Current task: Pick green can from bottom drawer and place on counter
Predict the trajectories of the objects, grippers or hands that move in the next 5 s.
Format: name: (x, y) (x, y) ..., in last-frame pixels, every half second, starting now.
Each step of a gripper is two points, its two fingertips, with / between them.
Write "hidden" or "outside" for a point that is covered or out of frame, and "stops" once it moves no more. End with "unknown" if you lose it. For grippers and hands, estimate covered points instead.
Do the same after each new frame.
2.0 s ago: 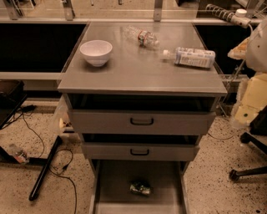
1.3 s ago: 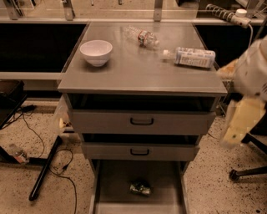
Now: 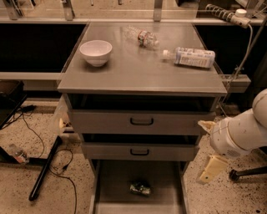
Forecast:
white robot gripper with yellow fingers: (198, 122)/(199, 182) (187, 131)/(190, 190) (181, 138)/(182, 194) (177, 143)/(176, 195) (174, 149)/(169, 196) (172, 153)/(167, 199) (170, 157)/(165, 201) (169, 161)/(164, 203) (166, 166)/(161, 205) (161, 171)/(159, 209) (157, 173)/(155, 211)

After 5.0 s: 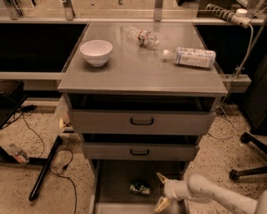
crumpled green can: (141, 188) (141, 188) (141, 188) (140, 188) (140, 189) (140, 189) (139, 190) (141, 190) (144, 187) (151, 182) (158, 177)
white robot gripper with yellow fingers: (157, 173)/(155, 211) (153, 174)/(150, 210) (150, 174)/(146, 209) (146, 176)/(142, 206) (144, 181)/(141, 199) (143, 183)/(140, 197) (143, 183)/(140, 196) (144, 183)/(142, 196) (147, 180)/(145, 194) (155, 175)/(153, 190) (162, 170)/(160, 186)

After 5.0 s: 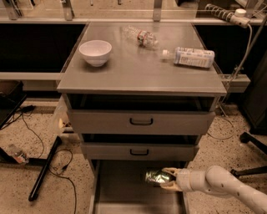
crumpled green can: (158, 177) (163, 172) (167, 164) (167, 160) (169, 153) (175, 136) (181, 111) (173, 99) (165, 88) (159, 75) (155, 60)
white robot gripper with yellow fingers: (162, 170)/(160, 186) (167, 164)/(165, 181) (171, 155)/(170, 173) (172, 151)/(171, 170) (174, 143)/(173, 163) (180, 127)/(179, 148) (188, 99)/(186, 124) (180, 87)/(178, 111) (172, 75)/(169, 98) (166, 62)/(163, 85) (163, 46)/(159, 69)

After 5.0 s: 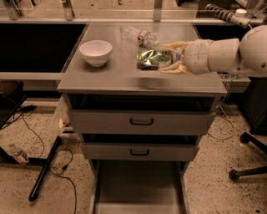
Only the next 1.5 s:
crumpled green can: (155, 60) (151, 62) (147, 67) (147, 67)
white robot gripper with yellow fingers: (163, 46)/(159, 69) (158, 50)/(155, 71) (154, 55)/(151, 74) (154, 55)/(151, 74)

